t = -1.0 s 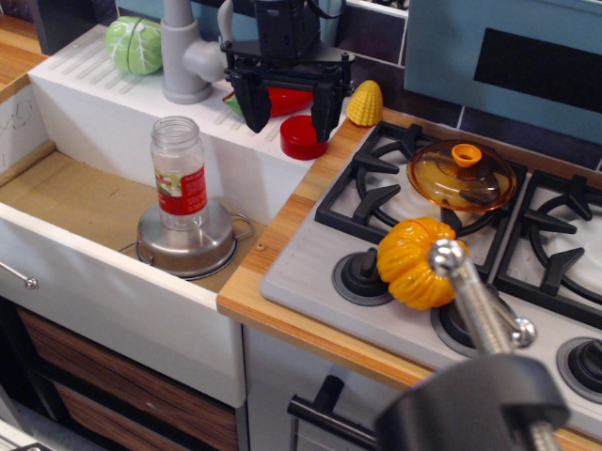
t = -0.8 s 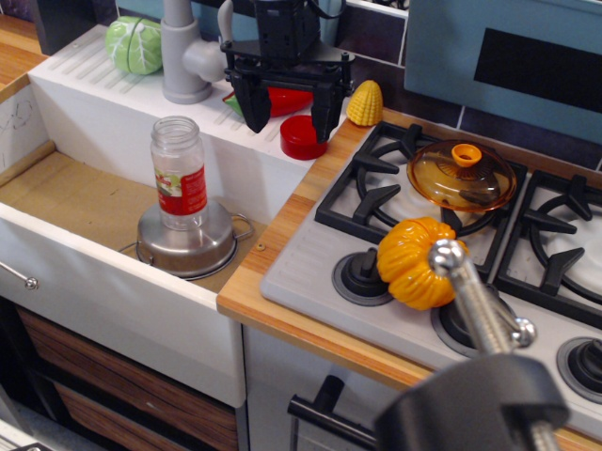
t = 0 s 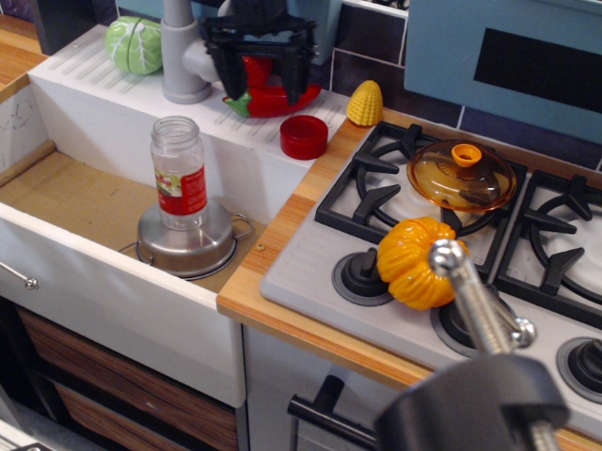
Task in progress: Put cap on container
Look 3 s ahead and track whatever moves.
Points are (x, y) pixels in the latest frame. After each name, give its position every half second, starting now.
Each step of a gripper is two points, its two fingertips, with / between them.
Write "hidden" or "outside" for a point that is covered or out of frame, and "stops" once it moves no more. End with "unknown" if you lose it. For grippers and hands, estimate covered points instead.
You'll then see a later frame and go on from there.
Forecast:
red cap: (304, 137) (304, 137) (304, 137) (305, 139) (304, 141) (261, 133) (204, 101)
black gripper: (235, 100)/(294, 102) (256, 110)/(313, 112) (278, 125)/(335, 128) (281, 130)/(334, 134) (284, 136)/(332, 142) (243, 128)/(291, 135) (188, 97)/(235, 104)

